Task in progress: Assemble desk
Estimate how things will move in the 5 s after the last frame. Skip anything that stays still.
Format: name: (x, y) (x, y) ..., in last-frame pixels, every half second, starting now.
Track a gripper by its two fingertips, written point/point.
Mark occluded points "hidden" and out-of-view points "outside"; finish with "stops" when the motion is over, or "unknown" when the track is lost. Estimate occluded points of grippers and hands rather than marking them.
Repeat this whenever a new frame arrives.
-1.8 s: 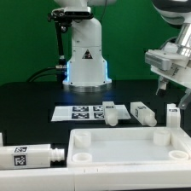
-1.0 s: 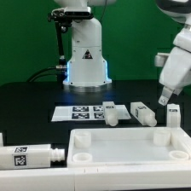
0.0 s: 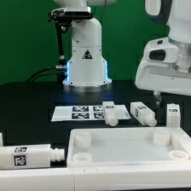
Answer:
white desk leg: (173, 116) (173, 116) (173, 116) (173, 116) (173, 116) (173, 116) (173, 116) (173, 116) (173, 116) hidden (170, 112)
gripper: (163, 107)/outside (169, 107)/outside (163, 112)/outside (166, 111)/outside (163, 111)/outside (163, 113)/outside (163, 115)/outside (159, 114)/(188, 117) (159, 114)/(187, 117) (163, 117)/(185, 119) (165, 113)/(177, 114)

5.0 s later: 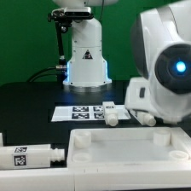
white desk leg: (170, 112) (174, 96) (177, 88) (180, 85) (181, 84) (182, 102) (183, 110) (181, 116) (185, 118) (184, 122) (183, 124)
gripper: (165, 113)/(177, 114) (168, 96)/(181, 97) (168, 70)/(184, 67) (164, 75)/(180, 72) (171, 62)/(188, 60) (173, 80)/(189, 78) (175, 87)/(189, 86) (171, 92)/(187, 91) (179, 94)/outside (177, 99)/outside (177, 104)/outside

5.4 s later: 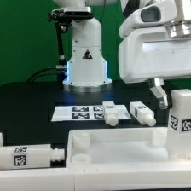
gripper: (170, 107)/outside (165, 109)/outside (165, 108)/outside (173, 106)/outside (178, 105)/outside (164, 105)/outside (163, 106)/outside (168, 108)/outside (173, 105)/outside (170, 104)/(188, 106) (178, 103)/(187, 107)

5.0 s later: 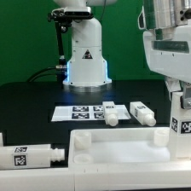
gripper: (178, 103)/(187, 107) (168, 103)/outside (166, 106)/outside (175, 106)/outside (179, 105)/outside (183, 105)/outside (168, 106)/outside (167, 110)/outside (176, 109)/outside (169, 109)/(185, 110) (173, 107)/(184, 111)

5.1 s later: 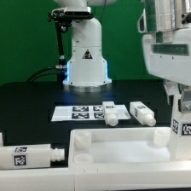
gripper: (178, 107)/(185, 111) (183, 106)/(183, 112) (180, 105)/outside (166, 106)/outside (176, 107)/outside (179, 106)/outside (182, 106)/(189, 109) (185, 107)/(187, 111) outside outside (184, 75)/outside

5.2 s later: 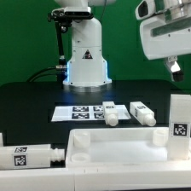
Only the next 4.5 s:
gripper: (181, 81)/outside (173, 85)/outside (160, 91)/outside (156, 97)/(187, 92) (152, 101)/(181, 96) (148, 101)/(176, 97) (141, 104)/(169, 100) (134, 108)/(160, 106) (131, 115)/(156, 114) (140, 114)/(151, 113)

